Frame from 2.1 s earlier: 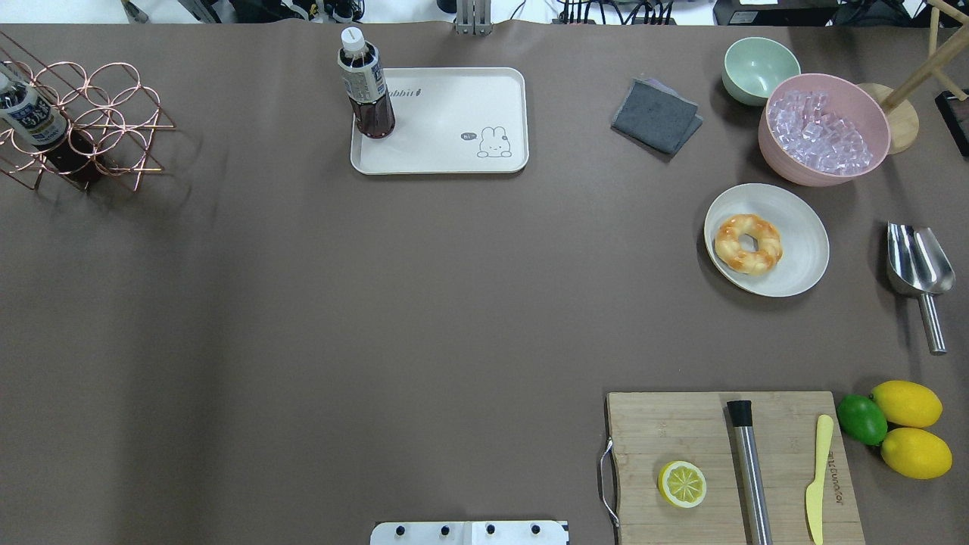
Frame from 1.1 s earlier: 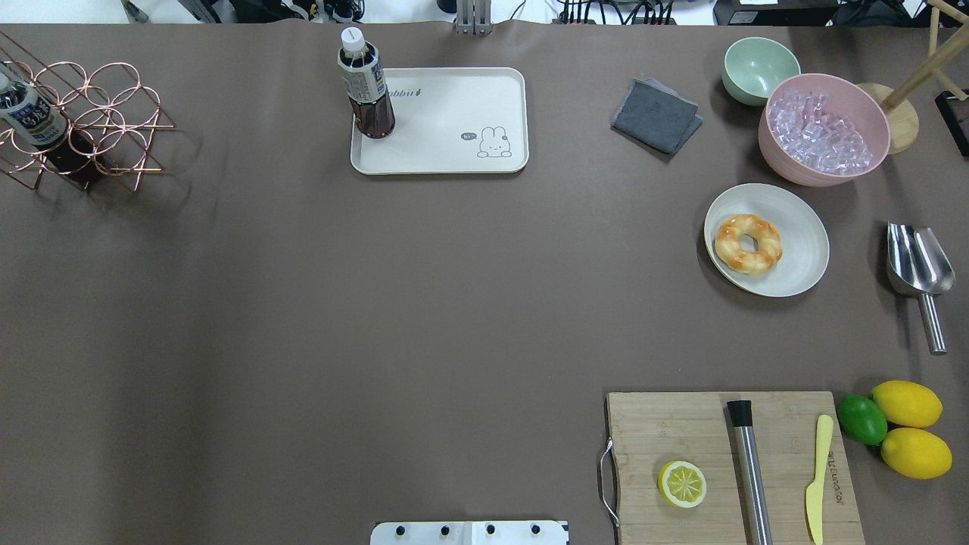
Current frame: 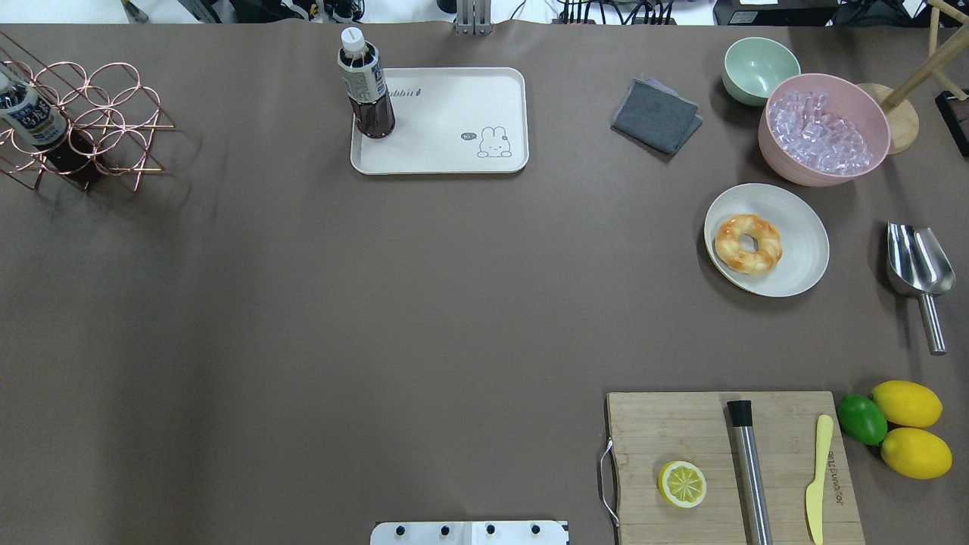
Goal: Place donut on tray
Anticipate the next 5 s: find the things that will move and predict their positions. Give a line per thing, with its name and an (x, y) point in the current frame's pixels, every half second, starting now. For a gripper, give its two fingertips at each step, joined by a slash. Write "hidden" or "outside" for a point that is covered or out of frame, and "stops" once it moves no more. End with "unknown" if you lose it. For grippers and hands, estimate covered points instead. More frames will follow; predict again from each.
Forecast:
black robot gripper: outside outside outside outside outside outside outside (816, 266)/(866, 276) (804, 264)/(853, 273) (795, 267)/(835, 275) (804, 270)/(828, 274)

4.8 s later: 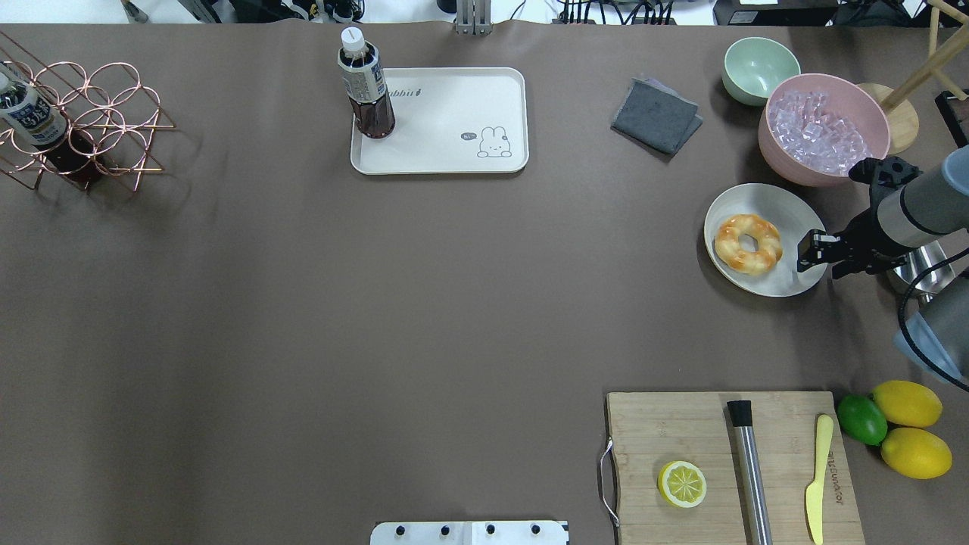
white round plate: (766, 239) (765, 245) (731, 241) (612, 192) (545, 157) (493, 126) (464, 113) stops
glazed donut: (748, 244) (747, 248) (713, 251) (594, 199) (528, 162) (476, 130) (450, 114) stops
black robot gripper: (799, 269)/(834, 276) (811, 271)/(820, 273) (790, 254)/(798, 255) (669, 214)/(676, 215) (595, 184)/(602, 186) (535, 157)/(541, 160) (501, 147)/(507, 150) (490, 142)/(497, 145) (481, 111)/(506, 141) (537, 121)/(579, 157) (632, 161)/(687, 189)

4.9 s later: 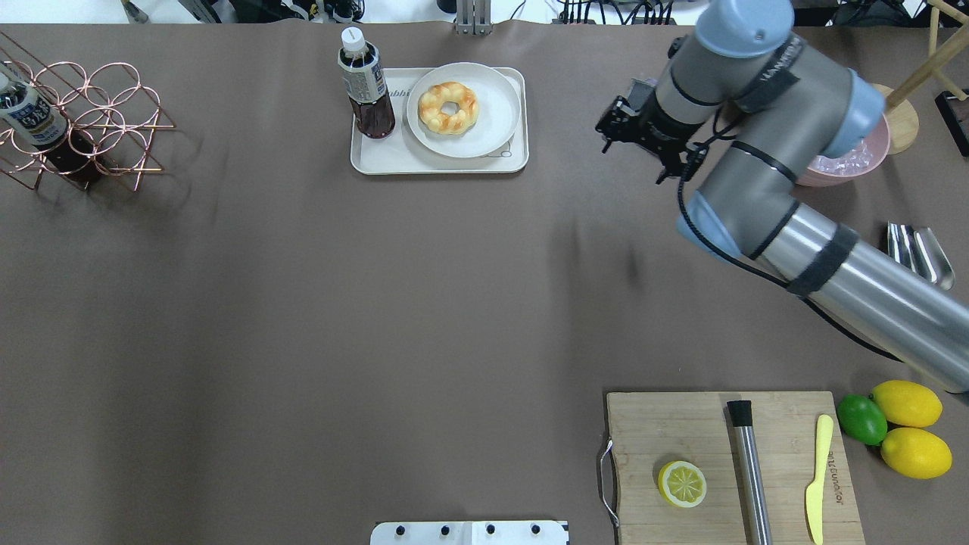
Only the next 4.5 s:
black robot gripper: (603, 151)/(657, 182) (770, 203)/(825, 224) (914, 247)/(967, 260) outside outside outside outside outside outside outside

